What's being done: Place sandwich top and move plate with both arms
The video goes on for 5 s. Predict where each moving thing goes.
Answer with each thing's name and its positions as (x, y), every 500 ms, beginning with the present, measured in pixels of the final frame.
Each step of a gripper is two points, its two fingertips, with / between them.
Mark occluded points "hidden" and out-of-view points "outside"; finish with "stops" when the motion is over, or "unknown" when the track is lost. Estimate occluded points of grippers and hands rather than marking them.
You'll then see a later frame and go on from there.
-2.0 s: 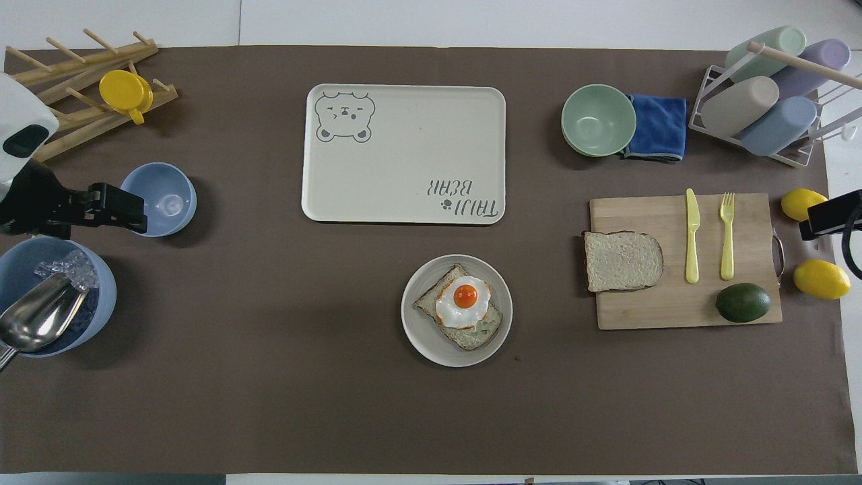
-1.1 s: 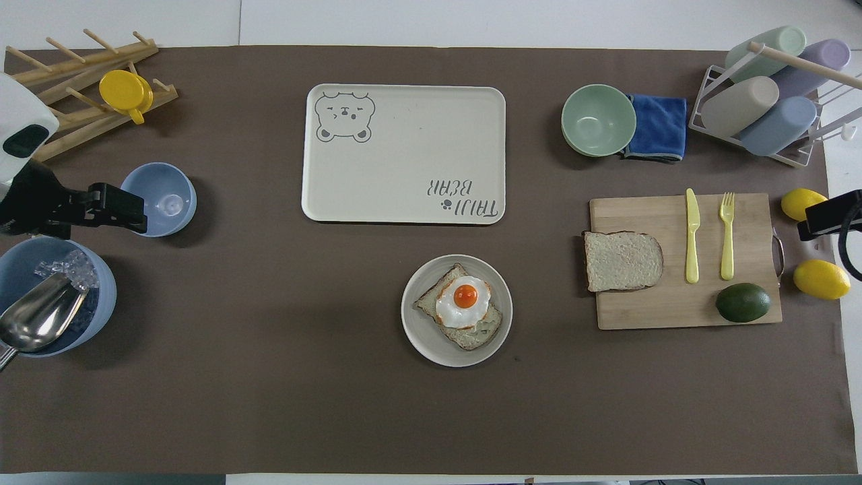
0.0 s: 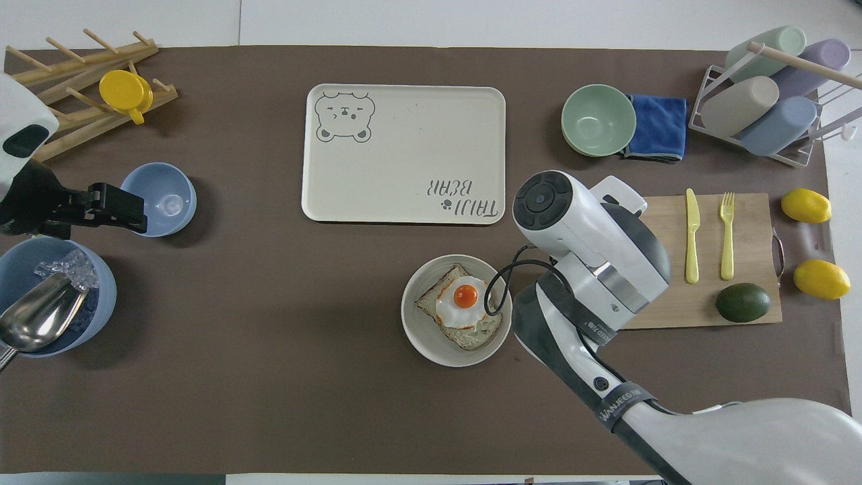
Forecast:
plain bread slice: hidden (624, 261) (624, 261) (624, 257) (579, 240) (501, 268) (475, 292) (470, 299) stops
robot's right gripper: (637, 261)/(584, 263) (613, 258)/(564, 260) (614, 262)/(572, 266) (609, 263)/(601, 264) (597, 240)/(591, 240) (518, 270)/(512, 271) (486, 297)/(480, 298) (476, 301)/(471, 302) (468, 303)/(463, 304) (461, 306)/(450, 308) (449, 305)/(411, 310)

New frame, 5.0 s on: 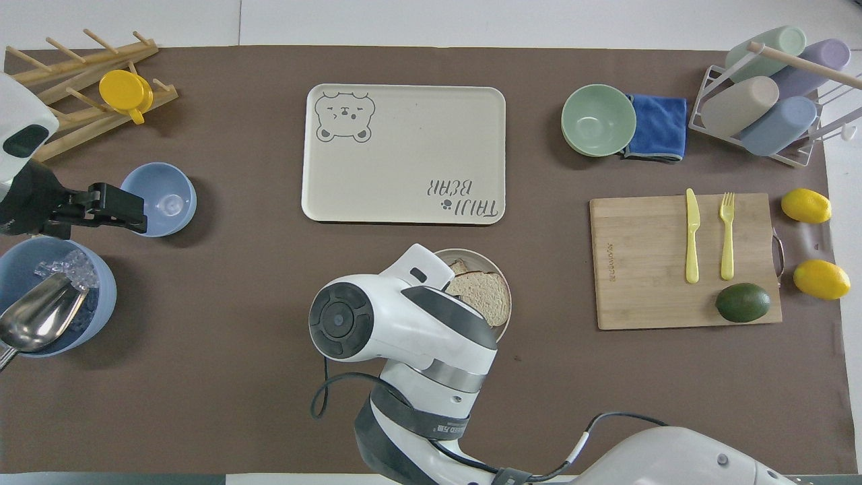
plain bread slice: (469, 304) (469, 304) (469, 304) (469, 304) (469, 304) (469, 304) (469, 304) (469, 305) (469, 307) (467, 303) (434, 235)
round white plate: (455, 304) (455, 304) (455, 304) (455, 304) (455, 304) (455, 304) (455, 304) (455, 305) (455, 307) (453, 302) (417, 239)
bread slice with fried egg: (455, 303) (455, 303) (455, 303) (455, 303) (455, 303) (455, 303) (455, 303) (455, 303) (455, 306) (453, 302) (419, 238)
robot's left gripper: (138, 222)/(66, 230) (141, 223)/(68, 230) (162, 231)/(91, 236) (274, 254)/(215, 258) (366, 291)/(315, 291) (401, 304)/(353, 306) (420, 314)/(379, 319) (419, 317)/(396, 321) (411, 316)/(408, 317) (410, 315)/(408, 315) (370, 259)/(368, 260)
robot's right gripper: (447, 305)/(409, 309) (557, 234)/(499, 231) (776, 219)/(705, 210) outside/(787, 211) (847, 230)/(771, 224) (845, 233)/(772, 226) outside/(792, 218) stops

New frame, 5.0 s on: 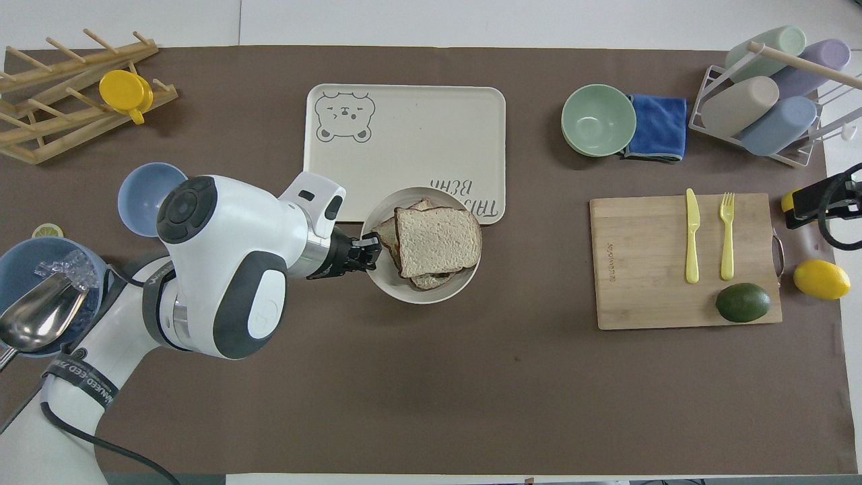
plain bread slice: (438, 241) (397, 164) (401, 152) stops
round white plate: (420, 245) (384, 171) (389, 157) stops
bread slice with fried egg: (422, 244) (384, 169) (391, 156) stops
robot's left gripper: (373, 263)/(371, 264) (335, 190)/(333, 191) (344, 175)/(342, 176) (347, 168)/(339, 172) (336, 146)/(296, 166) (240, 142)/(188, 161) (182, 182)/(116, 197) (139, 262)/(67, 270) (148, 240)/(79, 249) (138, 232)/(66, 239) (138, 235)/(67, 240)

